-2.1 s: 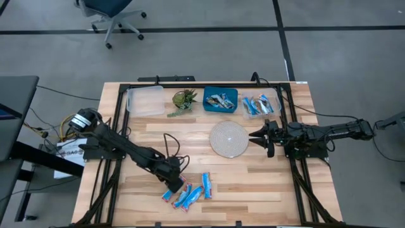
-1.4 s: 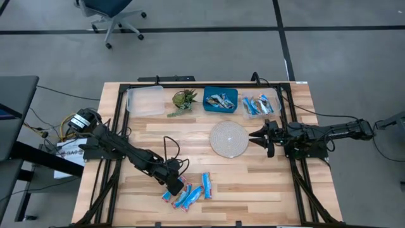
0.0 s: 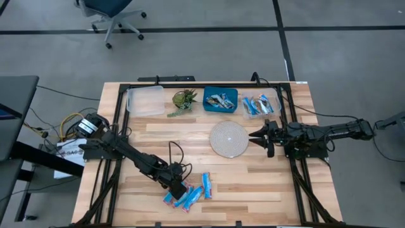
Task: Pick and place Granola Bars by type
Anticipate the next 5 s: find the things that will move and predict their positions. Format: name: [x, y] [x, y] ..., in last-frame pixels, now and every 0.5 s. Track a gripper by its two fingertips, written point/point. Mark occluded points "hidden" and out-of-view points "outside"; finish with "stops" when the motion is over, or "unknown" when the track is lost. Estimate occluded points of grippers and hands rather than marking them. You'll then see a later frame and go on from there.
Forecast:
blue granola bar: [175, 192] [178, 178] [178, 141] [163, 109] [149, 92] [154, 94] [155, 101] stops
robot's left gripper: [176, 188]/[179, 191] [181, 179]/[183, 181] [180, 139]/[182, 140] [164, 106]/[166, 107] [149, 88]/[151, 89] [147, 88]/[151, 89] [151, 91]/[156, 92] [170, 112]/[174, 114] [182, 143]/[185, 145] [194, 164]/[197, 167] [200, 171]/[204, 173]

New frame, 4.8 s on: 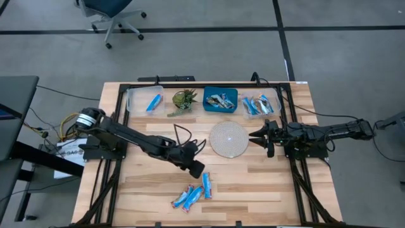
blue granola bar: [207, 186] [207, 186] [207, 186] [207, 187] [207, 188] [202, 175] [189, 148] [172, 121] [157, 105] [150, 99] [147, 98]
robot's left gripper: [198, 168]/[202, 170] [202, 178]/[206, 180] [203, 180]/[207, 182] [206, 185]/[211, 186] [209, 186]/[209, 186] [206, 175]/[206, 175] [191, 146]/[191, 146] [170, 117]/[170, 117] [155, 101]/[155, 101] [143, 98]/[143, 98] [147, 99]/[147, 99]

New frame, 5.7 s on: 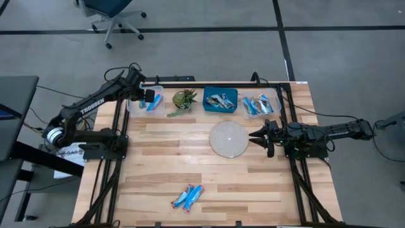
robot's left gripper: [141, 95]/[143, 95] [141, 94]/[146, 95] [156, 104]/[160, 106] [170, 128]/[172, 131] [174, 149]/[174, 154] [170, 165]/[167, 171] [167, 175]/[165, 181] [175, 186]/[176, 190] [182, 192]/[183, 197] [182, 196]/[184, 203] [182, 194]/[184, 202]

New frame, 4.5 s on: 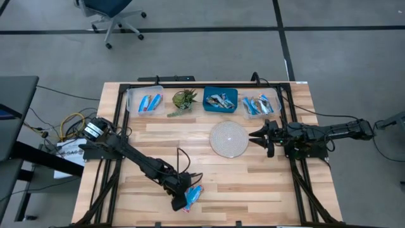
blue granola bar: [183, 196] [184, 197] [184, 196] [186, 187] [189, 164] [176, 122] [156, 98] [147, 94] [147, 97] [148, 100] [150, 102]
robot's left gripper: [182, 196]/[184, 203] [182, 194]/[184, 202] [182, 196]/[183, 199] [184, 197]/[185, 198] [190, 170]/[190, 171] [177, 125]/[178, 126] [156, 97]/[157, 98] [145, 90]/[147, 90] [143, 92]/[148, 92] [156, 98]/[160, 99] [169, 122]/[172, 125]

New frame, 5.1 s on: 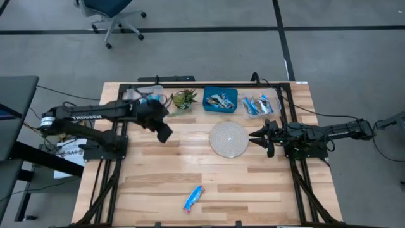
blue granola bar: [193, 199] [193, 199] [193, 199] [193, 199] [193, 199] [193, 199] [193, 200] [194, 200] [195, 184] [191, 150] [165, 113]
robot's left gripper: [171, 128]/[173, 131] [175, 154]/[178, 157] [185, 182]/[188, 185] [190, 188]/[193, 191] [193, 195]/[196, 199] [193, 194]/[196, 199] [192, 196]/[195, 202] [194, 198]/[196, 200] [197, 193]/[198, 193] [191, 153]/[191, 153] [163, 111]/[164, 111]

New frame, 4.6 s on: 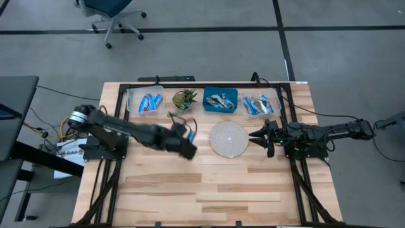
blue granola bar: [188, 141] [159, 106] [150, 97] [152, 99] [154, 101] stops
robot's left gripper: [187, 144]/[187, 144] [157, 104]/[158, 105] [150, 90]/[151, 90] [150, 93]/[154, 94] [154, 92]/[159, 93] [155, 99]/[159, 101] [170, 115]/[172, 117] [166, 124]/[167, 127] [160, 129]/[160, 133] [157, 132]/[157, 136] [156, 133]/[155, 137]

